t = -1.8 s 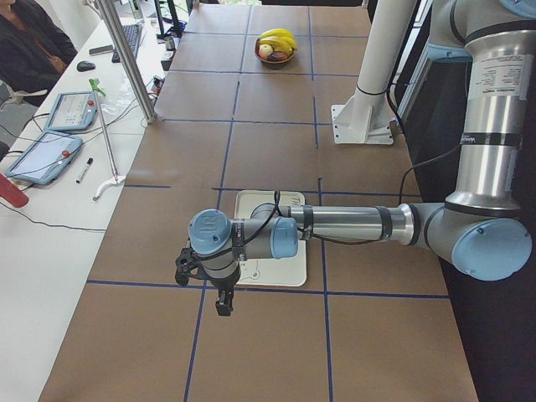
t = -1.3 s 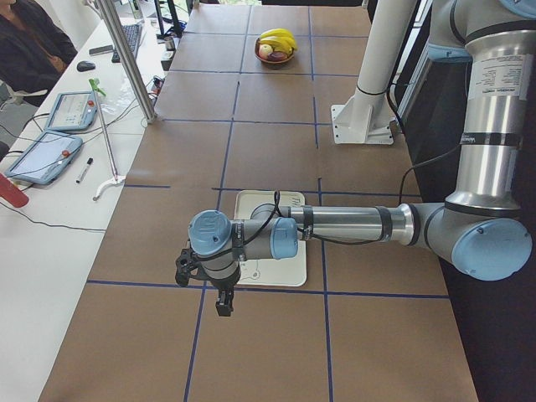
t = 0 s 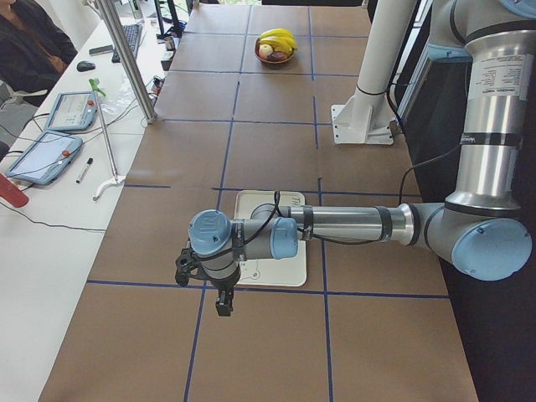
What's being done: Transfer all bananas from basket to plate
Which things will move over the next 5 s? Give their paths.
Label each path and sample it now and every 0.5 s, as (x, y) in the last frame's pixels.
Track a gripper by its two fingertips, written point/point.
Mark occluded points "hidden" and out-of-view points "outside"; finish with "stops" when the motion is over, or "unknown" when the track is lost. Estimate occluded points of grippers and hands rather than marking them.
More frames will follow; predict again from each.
robot's left gripper: (229, 309)/(234, 277) (226, 304)/(232, 273) (219, 285)/(228, 256) (215, 272)/(226, 245) (219, 263)/(230, 236) (221, 259)/(232, 232) stops
robot's right gripper: (260, 0)/outside outside outside outside (266, 4)/outside (275, 13)/(274, 6) (282, 18)/(281, 11) (285, 26)/(283, 19) (286, 34)/(285, 26) (287, 36)/(285, 29) (286, 37)/(285, 31)

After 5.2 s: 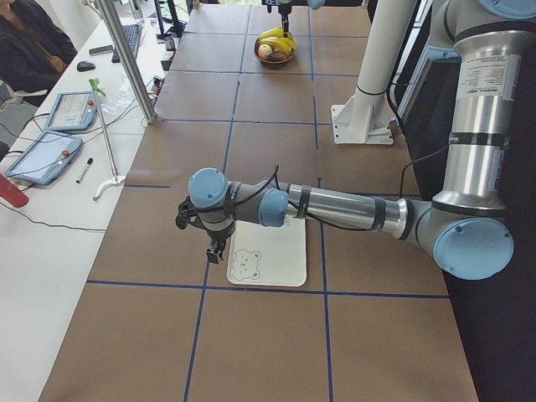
bright yellow banana: (277, 34) (277, 34) (275, 28) (274, 20) (265, 22) (261, 34) (267, 51) (272, 60) (276, 67) (280, 72) (280, 72)
robot's left gripper: (221, 258)/(232, 231) (221, 257)/(232, 230) (221, 257)/(232, 230) (221, 257)/(232, 230) (211, 245)/(222, 218) (203, 209)/(210, 183) (212, 169)/(215, 145) (223, 136)/(223, 112) (238, 107)/(234, 84) (255, 86)/(248, 63) (264, 83)/(258, 60)
robot's right gripper: (286, 37)/(285, 31) (286, 37)/(285, 33) (285, 34)/(284, 30) (285, 22)/(284, 20) (275, 19)/(274, 18) (269, 36)/(268, 36) (276, 53)/(275, 53) (286, 67)/(285, 67) (289, 71)/(288, 72) stops

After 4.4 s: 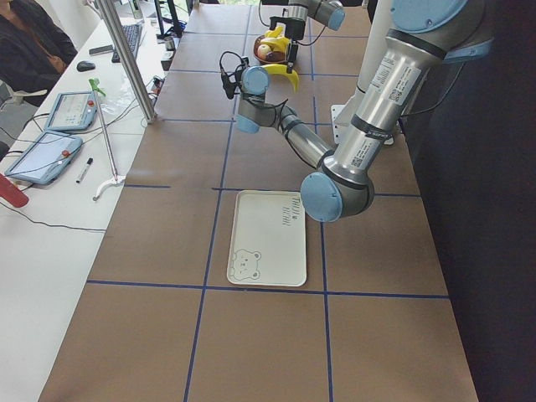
bright yellow banana: (280, 72) (280, 72) (280, 72) (280, 72) (280, 72) (278, 78) (266, 109) (254, 141) (255, 174) (259, 203) (261, 227)
robot's left gripper: (250, 90)/(244, 67) (262, 83)/(256, 60) (267, 81)/(262, 61) (268, 75)/(265, 65) (269, 73)/(266, 64) (267, 76)/(264, 67) (249, 89)/(247, 80) (235, 136)/(234, 126) (238, 180)/(237, 170) (242, 205)/(241, 195) (251, 230)/(249, 220)
robot's right gripper: (288, 74)/(287, 74) (288, 75)/(287, 75) (288, 75)/(287, 75) (288, 74)/(287, 75) (290, 71)/(287, 72) (292, 65)/(289, 67) (279, 45)/(277, 47) (263, 35)/(263, 34) stops

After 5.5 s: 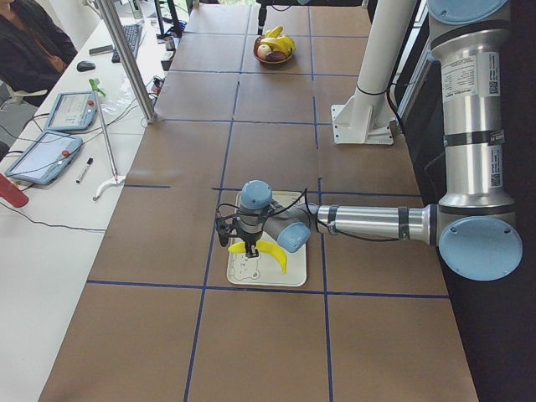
robot's left gripper: (249, 254)/(247, 245) (244, 255)/(242, 246) (249, 254)/(248, 245) (253, 261)/(250, 241) (250, 245)/(247, 223) (241, 207)/(238, 187) (238, 199)/(236, 178) (238, 196)/(236, 176) (237, 194)/(236, 173) (236, 189)/(235, 169) (236, 188)/(235, 168)
robot's right gripper: (260, 35)/(261, 31) (258, 30)/(259, 26) (257, 29)/(257, 24) (257, 28)/(258, 23) (256, 23)/(256, 18) (262, 20)/(262, 14) (266, 26)/(268, 17) (271, 37)/(272, 27) (275, 44)/(276, 33) (278, 47)/(279, 35) (280, 49)/(281, 37)

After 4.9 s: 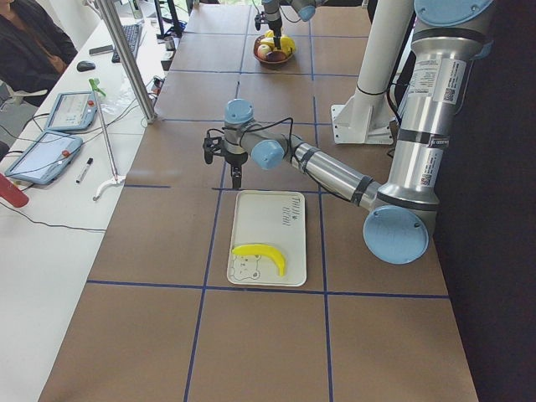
darker yellow banana: (276, 44) (276, 42) (276, 41) (274, 37) (267, 30) (256, 33) (263, 40) (270, 48) (272, 54) (274, 61) (275, 63)
robot's left gripper: (236, 188)/(235, 168) (236, 188)/(235, 168) (236, 188)/(235, 168) (236, 187)/(235, 167) (236, 187)/(235, 167) (234, 174)/(234, 154) (241, 137)/(239, 117) (247, 104)/(241, 82) (253, 85)/(246, 63) (263, 73)/(255, 51) (267, 73)/(260, 52)
robot's right gripper: (280, 49)/(281, 37) (281, 49)/(281, 40) (281, 46)/(282, 40) (281, 39)/(282, 34) (272, 32)/(273, 27) (262, 34)/(263, 29) (268, 37)/(267, 34) (279, 49)/(277, 47) (285, 57)/(282, 56) stops

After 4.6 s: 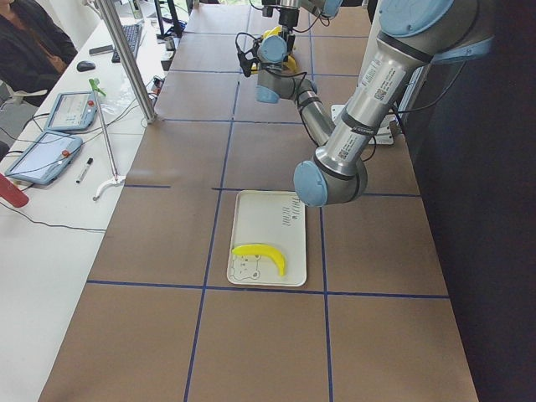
darker yellow banana: (275, 63) (275, 63) (275, 63) (275, 63) (274, 66) (265, 85) (256, 105) (256, 141) (259, 180) (262, 207) (264, 223)
robot's left gripper: (265, 73)/(258, 51) (267, 73)/(260, 52) (268, 72)/(262, 55) (267, 69)/(264, 60) (267, 69)/(264, 61) (259, 76)/(256, 69) (246, 105)/(243, 98) (237, 149)/(235, 141) (248, 191)/(245, 184) (257, 215)/(254, 208) (256, 230)/(253, 223)
robot's right gripper: (284, 62)/(282, 60) (284, 61)/(281, 59) (284, 61)/(281, 59) (284, 60)/(281, 59) (286, 57)/(280, 54) (281, 48)/(276, 46) (268, 39)/(267, 34) stops

